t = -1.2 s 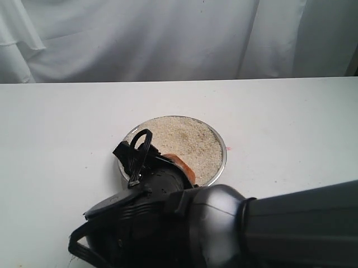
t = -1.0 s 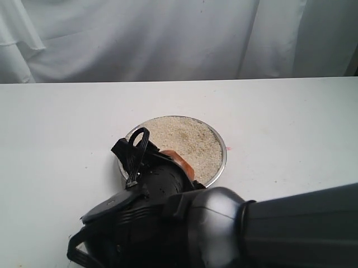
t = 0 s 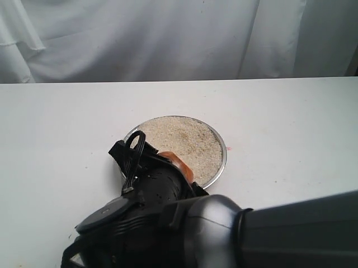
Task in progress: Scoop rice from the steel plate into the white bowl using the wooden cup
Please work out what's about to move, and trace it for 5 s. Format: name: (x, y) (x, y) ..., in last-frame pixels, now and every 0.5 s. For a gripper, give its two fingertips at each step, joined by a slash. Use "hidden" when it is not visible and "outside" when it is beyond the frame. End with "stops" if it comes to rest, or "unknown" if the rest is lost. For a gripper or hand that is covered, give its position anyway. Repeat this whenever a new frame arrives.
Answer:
wooden cup: (167, 177) (164, 173) (163, 165) (171, 134) (202, 97) (252, 91) (263, 103) (268, 119) (262, 142) (258, 148) (257, 148)
robot's right gripper: (189, 183)/(153, 154) (187, 190)/(162, 150) (172, 193)/(169, 144) (168, 171)/(175, 126) (186, 125)/(213, 97) (229, 107)/(265, 88) (255, 101)/(293, 85) (248, 127)/(277, 110) (240, 154)/(261, 136) (237, 162)/(256, 143) (235, 154)/(259, 138)

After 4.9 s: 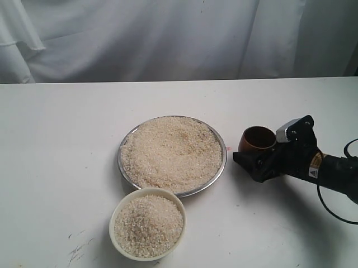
robot's right gripper: (236, 156)/(260, 140) (236, 128)/(261, 113) (273, 54)/(293, 49) (347, 31)/(347, 31) outside outside outside outside outside outside outside

